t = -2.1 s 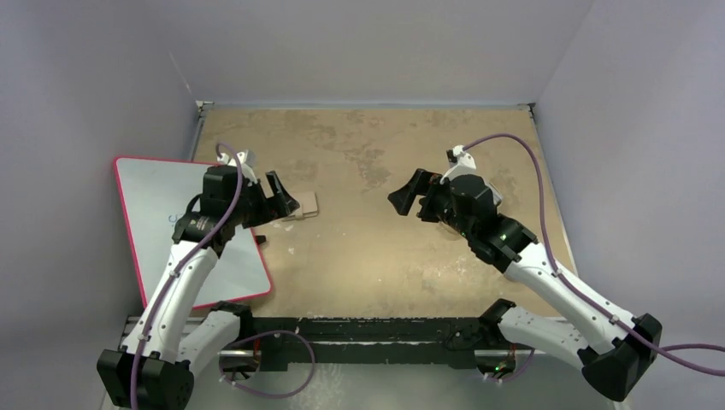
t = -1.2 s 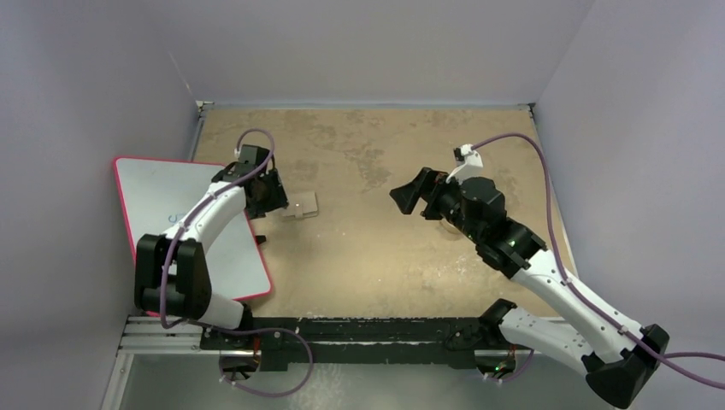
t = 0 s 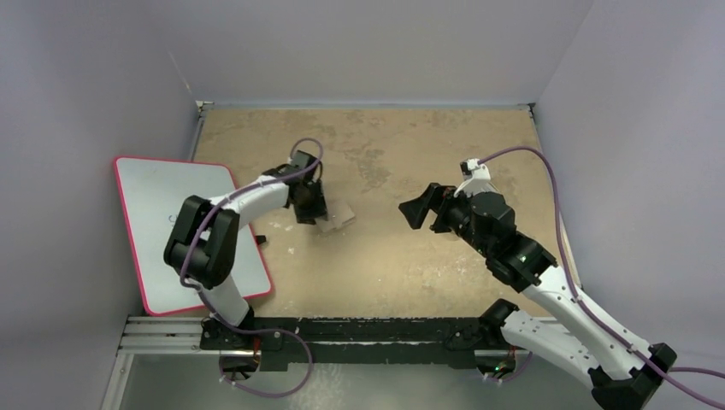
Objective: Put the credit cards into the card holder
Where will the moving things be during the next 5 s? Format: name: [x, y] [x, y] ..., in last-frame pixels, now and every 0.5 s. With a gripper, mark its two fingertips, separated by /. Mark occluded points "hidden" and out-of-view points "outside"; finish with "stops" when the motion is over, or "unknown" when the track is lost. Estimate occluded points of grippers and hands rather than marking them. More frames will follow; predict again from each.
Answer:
beige card holder: [334, 217] [363, 224] [364, 224] [364, 224] [363, 223] [363, 221] [362, 221] [362, 221] [362, 222] [352, 224] [349, 234]
robot's left gripper: [317, 222]/[328, 219] [339, 221]/[356, 216] [291, 196]/[319, 192] [262, 203]/[291, 199] [256, 202]/[286, 198] [254, 202]/[285, 198] [252, 203]/[282, 198] [249, 202]/[279, 197] [248, 202]/[278, 197] [259, 204]/[286, 199] [297, 225]/[319, 220]
robot's right gripper: [401, 204]/[429, 203] [400, 209]/[419, 212] [381, 217]/[393, 219] [353, 212]/[364, 213] [362, 222]/[371, 222] [369, 220]/[369, 220] [364, 217]/[371, 216] [361, 217]/[372, 217] [369, 217]/[369, 217] [357, 213]/[357, 213] [350, 220]/[350, 220]

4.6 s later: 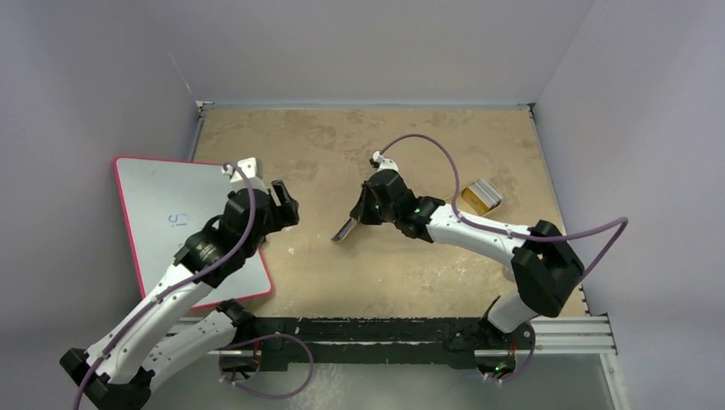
beige card holder: [349, 225] [349, 237] [347, 245] [347, 245] [352, 244] [358, 245] [362, 245] [366, 245] [369, 249] [366, 250] [362, 250]
robot's left gripper: [270, 208]/[296, 202] [303, 231]/[324, 227] [296, 228]/[315, 220] [310, 235]/[326, 229] [319, 247]/[336, 240] [324, 248]/[340, 242] [339, 242]/[347, 238] [348, 237]/[348, 237] [350, 240]/[351, 240] [346, 242]/[347, 242] [344, 244]/[345, 243]
robot's right gripper: [353, 213]/[353, 213] [353, 223]/[353, 223] [343, 222]/[343, 222] [384, 228]/[384, 228] [393, 231]/[393, 231] [402, 242]/[402, 242] [402, 244]/[402, 244] [399, 239]/[406, 240] [364, 227]/[383, 230] [365, 232]/[383, 236] [401, 206]/[419, 207]

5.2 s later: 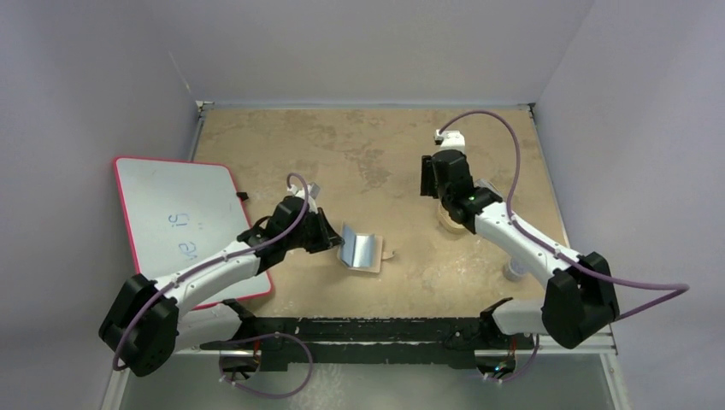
orange credit card: hidden hidden hidden hidden hidden hidden [418, 189] [383, 221] [375, 234] [378, 240] [379, 243]
robot's right gripper: [426, 179]/[446, 178] [452, 186]/[471, 177] [469, 196]/[491, 186] [482, 194]/[497, 186] [485, 192]/[485, 192] [464, 184]/[464, 184] [414, 187]/[414, 187] [380, 219]/[380, 219] [379, 231]/[379, 231] [382, 238]/[382, 238] [384, 241]/[384, 241]

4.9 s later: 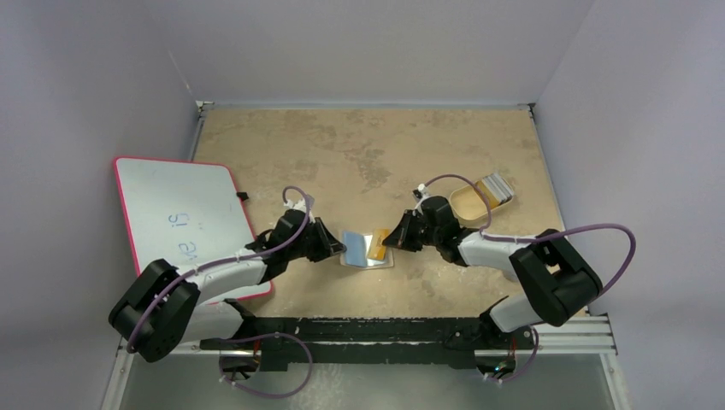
orange credit card: [379, 243] [378, 241] [376, 238] [374, 242] [371, 247] [368, 248] [367, 248] [367, 248] [363, 248] stops
robot's right gripper: [384, 241]/[384, 241] [384, 241]/[384, 241] [379, 235]/[379, 235] [376, 238]/[376, 238] [373, 245]/[373, 245] [369, 246]/[369, 246] [371, 248]/[371, 248] [371, 245]/[371, 245] [363, 245]/[363, 245] [365, 236]/[373, 237] [360, 240]/[367, 241]

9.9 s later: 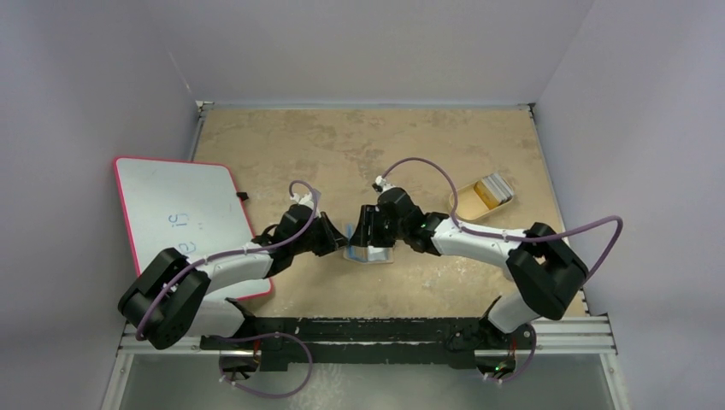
robot's right gripper: [351, 241]/[364, 241] [356, 242]/[367, 242] [361, 242]/[369, 243] [362, 247]/[365, 247] [361, 246]/[363, 246] [358, 247]/[363, 247] [354, 238]/[368, 239] [350, 237]/[366, 238] [350, 236]/[365, 237] [357, 237]/[369, 238] [365, 231]/[382, 232]

